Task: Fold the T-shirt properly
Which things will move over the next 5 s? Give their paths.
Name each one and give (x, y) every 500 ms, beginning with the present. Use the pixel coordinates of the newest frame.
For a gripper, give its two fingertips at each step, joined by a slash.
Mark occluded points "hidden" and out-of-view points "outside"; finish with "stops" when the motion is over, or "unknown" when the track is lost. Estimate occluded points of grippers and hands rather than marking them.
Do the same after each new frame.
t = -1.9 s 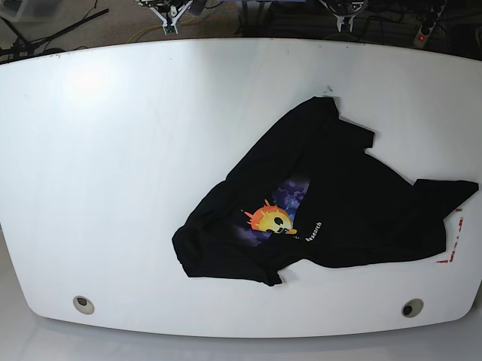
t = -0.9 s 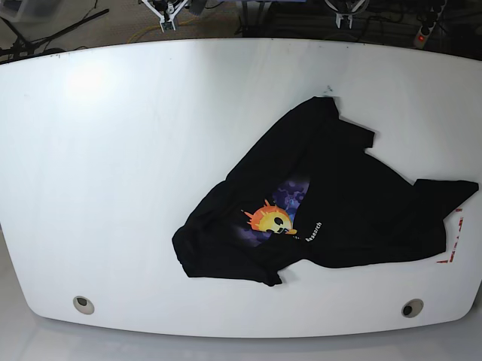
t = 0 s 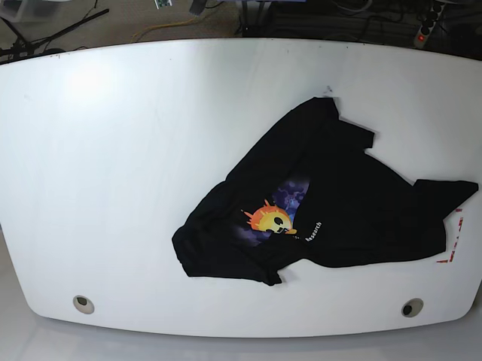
robot's left gripper: outside outside (395, 15)/(366, 11) (439, 59)/(411, 60) (443, 82)/(415, 82) (449, 86)/(421, 87) (449, 86)/(421, 86) (448, 86)/(421, 86) (446, 90)/(419, 91) stops
robot's right gripper: outside outside (152, 14)/(139, 16) (160, 65)/(147, 68) (167, 109)/(144, 115) (200, 153)/(177, 162) (252, 167)/(233, 182) (272, 189)/(254, 203) (288, 184)/(269, 197) (267, 200)/(246, 209) (273, 191)/(252, 199)

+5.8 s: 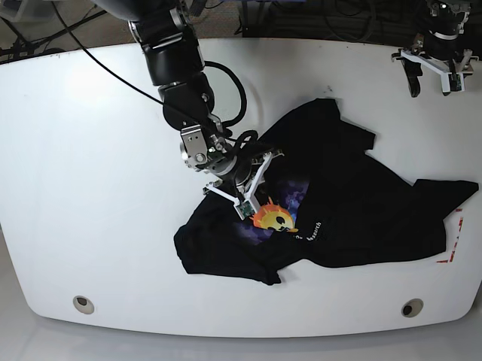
black printed T-shirt: (320, 201) (308, 190) (290, 179) (251, 166) (249, 165) (249, 165) (249, 165) (249, 165) (249, 165) (247, 166) (241, 167)
robot's left gripper: (446, 92)/(419, 93) (442, 92)/(414, 93) (436, 93)/(408, 93) (427, 94)/(400, 93) (427, 102)/(399, 101) (422, 100)/(394, 99) stops
robot's right gripper: (264, 191)/(262, 192) (258, 185)/(256, 186) (224, 168)/(220, 169) (173, 161)/(153, 162) (171, 133)/(146, 137) (189, 143)/(160, 150) (194, 151)/(165, 157) (182, 149)/(153, 154) (160, 145)/(156, 145) (151, 151)/(147, 151) (110, 146)/(107, 146)

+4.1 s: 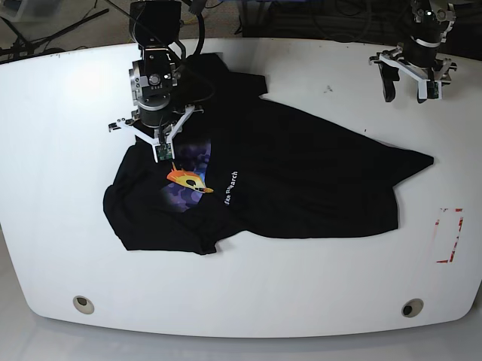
black printed T-shirt: (249, 165) (246, 166) (239, 167) (234, 166) (232, 165) (232, 165) (232, 165) (232, 165) (232, 165) (231, 167) (228, 171)
robot's left gripper: (420, 99)/(393, 98) (420, 99)/(393, 98) (420, 99)/(393, 98) (421, 103)/(393, 102) (422, 112)/(395, 111) (437, 133)/(409, 134) (456, 160)/(430, 164) (440, 151)/(417, 152) (420, 155)/(397, 154) (405, 160)/(404, 160) (425, 201)/(424, 200)
robot's right gripper: (160, 145)/(153, 146) (139, 149)/(136, 149) (104, 143)/(101, 143) (104, 124)/(95, 120) (119, 112)/(99, 103) (127, 107)/(107, 98) (124, 108)/(120, 107) (125, 108)/(121, 107) (125, 108)/(121, 107) (124, 109)/(122, 109) (101, 123)/(100, 122)

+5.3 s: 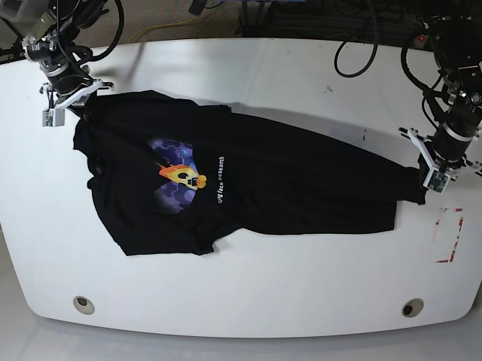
black printed T-shirt: (224, 172) (230, 153) (240, 146) (240, 146) (240, 146) (240, 146) (241, 149) (233, 161) (260, 200) (291, 259) (295, 293)
robot's left gripper: (427, 193)/(426, 192) (434, 130)/(420, 121) (463, 127)/(439, 119) (443, 118)/(417, 113) (415, 116)/(391, 110) (390, 111)/(375, 106) (394, 115)/(393, 115) (410, 177)/(409, 176) (424, 238)/(423, 237) (465, 309)/(463, 308) outside
robot's right gripper: (92, 120)/(91, 120) (89, 104)/(88, 103) (92, 104)/(91, 104) (92, 104)/(91, 104) (93, 103)/(92, 103) (93, 104)/(92, 104) (95, 103)/(94, 103) (105, 133)/(103, 133) (97, 205)/(95, 206) (84, 287)/(82, 288) outside

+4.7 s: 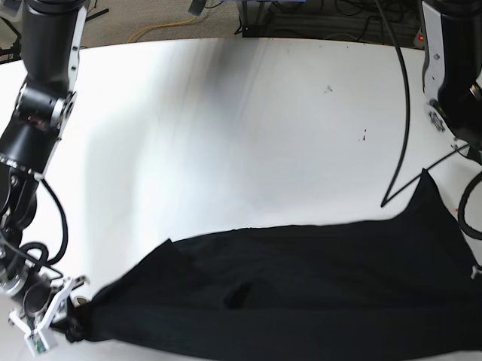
black printed T-shirt: (301, 290) (290, 296) (272, 227) (258, 167) (260, 148) (260, 140) (261, 137) stops
robot's left gripper: outside outside (456, 225)/(454, 225) (430, 122)/(429, 121) (432, 84)/(431, 83) (435, 72)/(432, 71) (452, 104)/(428, 93) (476, 150)/(452, 146) (453, 166)/(431, 165) (425, 171)/(401, 169) (416, 166)/(415, 166)
robot's right gripper: (80, 332)/(79, 332) (62, 333)/(61, 334) (83, 217)/(81, 218) (105, 137)/(104, 137) (108, 105)/(106, 105) (109, 86)/(105, 86) (118, 103)/(91, 107) (113, 138)/(86, 140) (113, 144)/(86, 146) (113, 144)/(85, 146) (103, 161)/(77, 160)

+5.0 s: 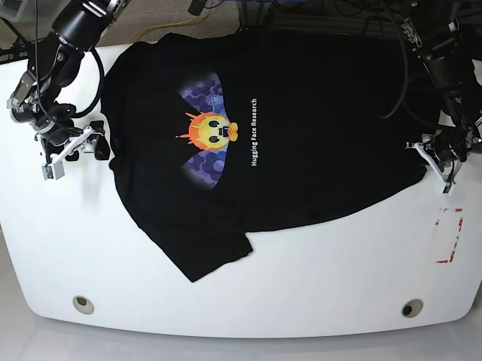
black printed T-shirt: (264, 137) (269, 137) (269, 137) (270, 137) (272, 137) (271, 146) (268, 169) (274, 246) (281, 317) (264, 257) (247, 203)
robot's left gripper: (416, 166)/(415, 166) (420, 173)/(419, 173) (420, 173)/(419, 173) (424, 166)/(423, 165) (425, 167)/(423, 166) (426, 176)/(424, 175) (417, 216)/(415, 216) (444, 302)/(442, 302) outside (436, 267)/(434, 266) (410, 179)/(409, 178)
robot's right gripper: (103, 161)/(77, 160) (111, 204)/(90, 199) (147, 204)/(126, 200) (154, 212)/(138, 209) (161, 219)/(145, 216) (154, 209)/(153, 209) (117, 248)/(116, 248) (76, 325)/(76, 325) outside (58, 262)/(58, 262) (86, 164)/(85, 164)

